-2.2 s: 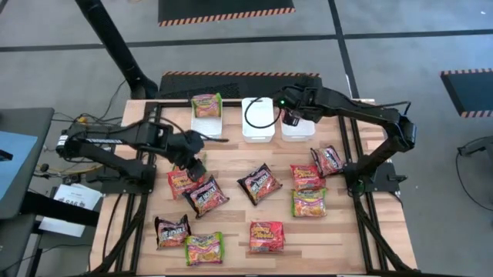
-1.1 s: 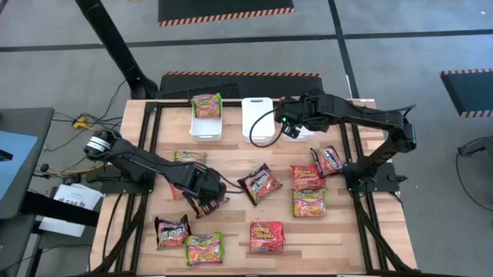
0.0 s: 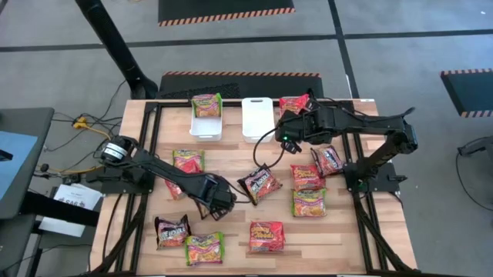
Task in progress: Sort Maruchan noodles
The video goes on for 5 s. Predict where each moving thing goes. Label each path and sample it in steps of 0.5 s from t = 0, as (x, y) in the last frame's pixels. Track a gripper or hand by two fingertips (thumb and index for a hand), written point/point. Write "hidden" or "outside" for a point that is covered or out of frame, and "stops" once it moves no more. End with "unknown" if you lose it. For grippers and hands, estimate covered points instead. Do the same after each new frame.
black Fire Noodle packet: (210, 197) (219, 196) (225, 196) (230, 183) (236, 167) (241, 151) (245, 148) (249, 145) stops
robot's left gripper: (211, 197)/(213, 200) (222, 201)/(222, 201) (227, 201)/(227, 201) (235, 189)/(235, 189) (239, 168)/(239, 168) (239, 153)/(239, 153) (243, 145)/(243, 145) (246, 144)/(246, 144) (247, 143)/(247, 143) (247, 141)/(247, 141) (250, 140)/(250, 140)
robot's right gripper: (291, 126)/(298, 117) (291, 126)/(298, 117) (293, 129)/(300, 120) (287, 128)/(293, 118) (276, 125)/(279, 116) (273, 118)/(275, 109) (266, 124)/(267, 115) (262, 126)/(263, 120) (258, 129)/(259, 123) (256, 136)/(257, 131) (256, 138)/(256, 137)

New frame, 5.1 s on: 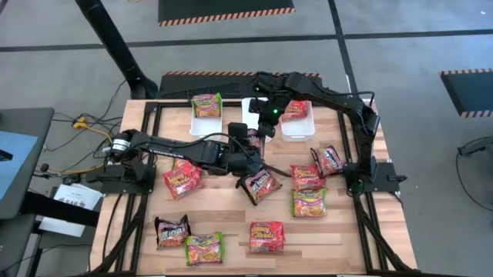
black Fire Noodle packet: (251, 144) (256, 132) (261, 114) (263, 99) (256, 102) (257, 101) (257, 107) stops
human hand: outside outside outside (304, 272)/(308, 264) (294, 264)/(295, 253) (288, 259)/(286, 246) (289, 260)/(288, 246) (288, 258)/(291, 245) (289, 257)/(297, 245) outside outside
robot's left gripper: (250, 140)/(250, 140) (247, 131)/(247, 131) (236, 120)/(236, 120) (209, 111)/(209, 111) (201, 105)/(201, 105) (196, 100)/(196, 100) (197, 101)/(197, 101) (197, 104)/(197, 104) (197, 106)/(197, 106) (190, 114)/(190, 114) (172, 129)/(172, 129)
robot's right gripper: (256, 137)/(256, 137) (260, 132)/(260, 132) (263, 111)/(263, 111) (265, 96)/(264, 96) (262, 100)/(262, 100) (259, 99)/(259, 99) (261, 101)/(261, 101) (264, 101)/(264, 98) (269, 102)/(270, 94) (275, 113)/(276, 105) (277, 140)/(278, 133)

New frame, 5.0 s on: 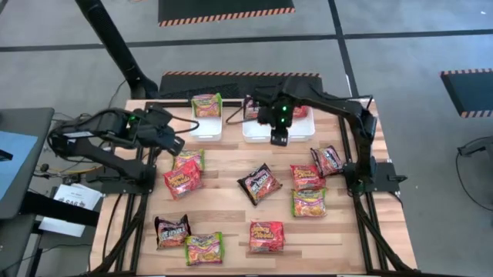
red noodle packet: (183, 180) (183, 180) (183, 180) (183, 180) (183, 180) (183, 180) (184, 180) (187, 180) (191, 182) (197, 185) (202, 182)
robot's left gripper: (172, 129)/(172, 129) (167, 147)/(167, 147) (165, 154)/(165, 154) (163, 162)/(164, 165) (162, 156)/(166, 166) (174, 169)/(177, 177) (180, 173)/(184, 181) (181, 176)/(185, 184) (187, 180)/(188, 182) (196, 186)/(196, 186) (202, 184)/(202, 184)
robot's right gripper: (277, 140)/(278, 133) (274, 164)/(276, 156) (280, 196)/(281, 187) (289, 219)/(292, 209) (299, 234)/(303, 224) (299, 235)/(303, 225) (299, 235)/(303, 225) (298, 235)/(302, 225) (294, 232)/(298, 223) (284, 217)/(288, 209) (276, 199)/(279, 192)

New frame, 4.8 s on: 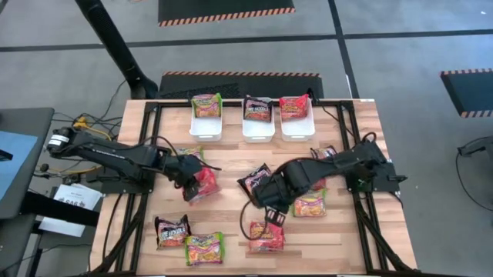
red noodle packet: (200, 183) (206, 181) (213, 173) (214, 162) (215, 152) (220, 147) (224, 142) (223, 142) (218, 152) (215, 166) (214, 169)
robot's left gripper: (200, 185)/(200, 185) (206, 181)/(206, 181) (211, 173)/(211, 173) (212, 162)/(212, 162) (212, 152)/(212, 152) (216, 146)/(216, 146) (220, 141)/(220, 141) (221, 140)/(221, 140) (221, 139)/(221, 139) (220, 139)/(220, 139) (200, 125)/(200, 125)
robot's right gripper: (279, 207)/(282, 200) (269, 183)/(271, 176) (262, 157)/(262, 151) (257, 134)/(257, 129) (248, 128)/(246, 119) (239, 127)/(239, 118) (234, 132)/(234, 124) (229, 133)/(232, 125) (222, 145)/(225, 138) (224, 150)/(224, 148) (220, 159)/(218, 149)

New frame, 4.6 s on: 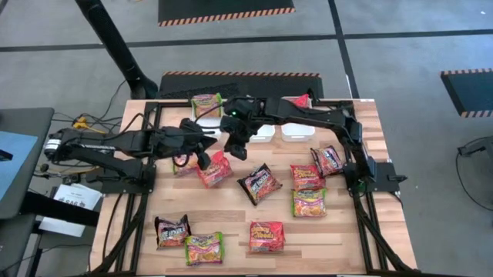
red noodle packet: (214, 169) (214, 169) (214, 170) (213, 170) (213, 170) (222, 162) (246, 145) (269, 128) (284, 121) (292, 120) (297, 119)
robot's left gripper: (217, 139)/(217, 139) (198, 124)/(198, 124) (196, 126)/(196, 126) stops
robot's right gripper: (225, 152)/(225, 149) (217, 159)/(215, 148) (212, 162)/(210, 152) (216, 170)/(213, 161) (219, 170)/(218, 164) (222, 166)/(222, 166) (236, 136)/(236, 136) (267, 114)/(267, 114) (289, 113)/(289, 113) (296, 109)/(296, 109) (294, 114)/(295, 112)

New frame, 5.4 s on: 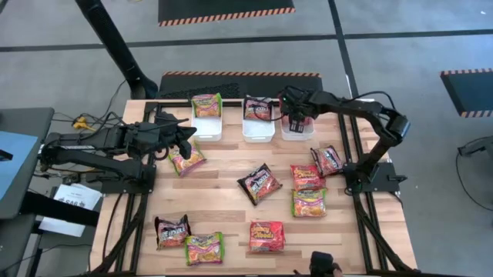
robot's left gripper: (197, 128)/(197, 128) (196, 130)/(196, 130) (195, 135)/(197, 138) (189, 134)/(194, 139) (184, 166)/(187, 171) (173, 186)/(175, 193) (169, 203)/(170, 210) (172, 213)/(172, 220) (173, 218)/(174, 225) (174, 224)/(174, 232) (178, 231)/(177, 236)
robot's right gripper: (295, 114)/(296, 108) (295, 109)/(297, 101) (301, 114)/(304, 105) (302, 119)/(304, 110) (298, 140)/(301, 131) (291, 160)/(296, 151) (287, 177)/(293, 169) (282, 185)/(288, 177) (278, 185)/(284, 178) stops

